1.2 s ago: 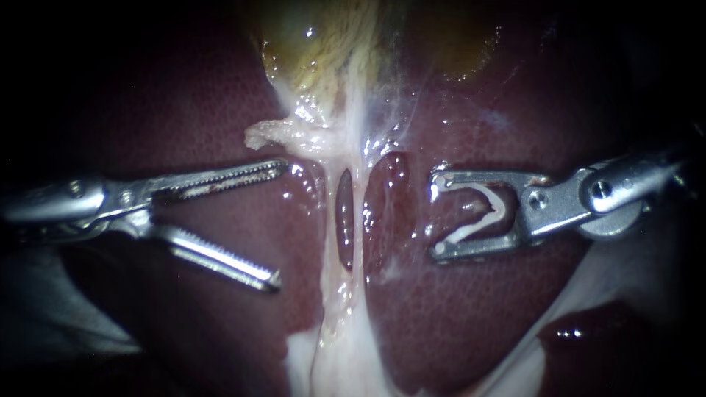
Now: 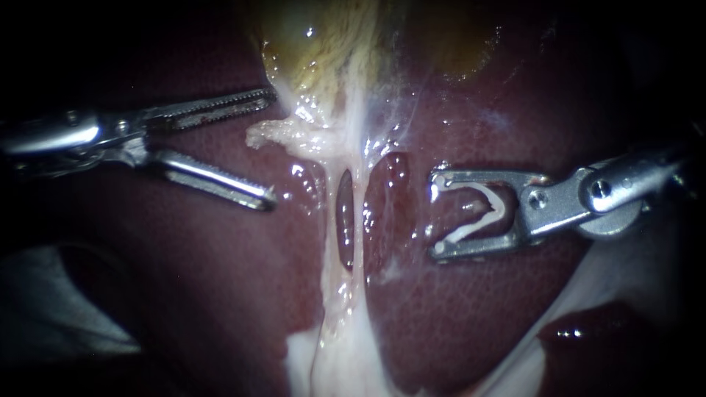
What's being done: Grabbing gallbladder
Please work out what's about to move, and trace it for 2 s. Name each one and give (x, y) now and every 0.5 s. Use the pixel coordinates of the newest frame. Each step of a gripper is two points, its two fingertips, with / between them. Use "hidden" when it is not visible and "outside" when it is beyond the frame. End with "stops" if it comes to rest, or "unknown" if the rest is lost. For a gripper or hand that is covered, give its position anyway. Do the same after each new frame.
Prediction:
left gripper: (272, 96)/(271, 202) (292, 121)/(289, 204) (312, 151)/(309, 196) (300, 144)/(297, 175) (288, 137)/(285, 153)

